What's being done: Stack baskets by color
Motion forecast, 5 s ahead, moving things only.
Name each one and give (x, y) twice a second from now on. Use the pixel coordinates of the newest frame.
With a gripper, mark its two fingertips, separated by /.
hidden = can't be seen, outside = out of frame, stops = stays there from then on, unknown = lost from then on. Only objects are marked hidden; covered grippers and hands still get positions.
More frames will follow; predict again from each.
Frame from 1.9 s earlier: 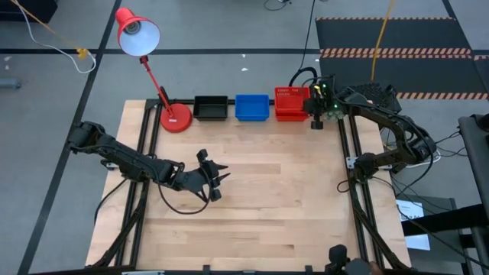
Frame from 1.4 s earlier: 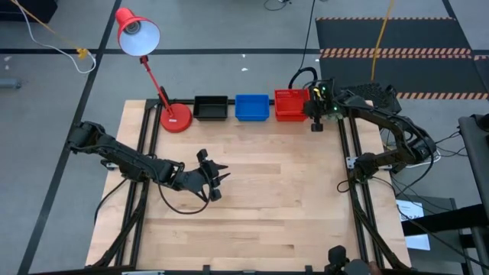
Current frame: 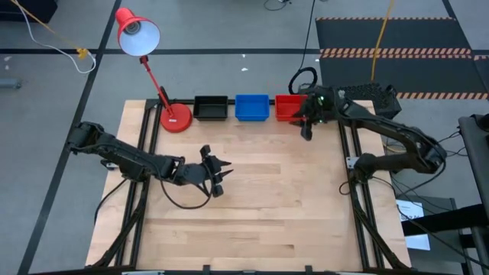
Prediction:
robot's left gripper: (231, 164)/(233, 170) (232, 160)/(233, 164) (228, 157)/(229, 158) (213, 160)/(213, 160) (208, 163)/(208, 163) (206, 164)/(206, 164) (206, 164)/(206, 164) (206, 164)/(206, 164) (206, 164)/(206, 164) (202, 164)/(202, 165) (197, 158)/(197, 158)
robot's right gripper: (290, 121)/(291, 116) (285, 133)/(285, 133) (284, 143)/(284, 143) (285, 161)/(285, 161) (289, 164)/(289, 164) (294, 167)/(294, 167) (299, 173)/(299, 173) (305, 171)/(305, 171) stops

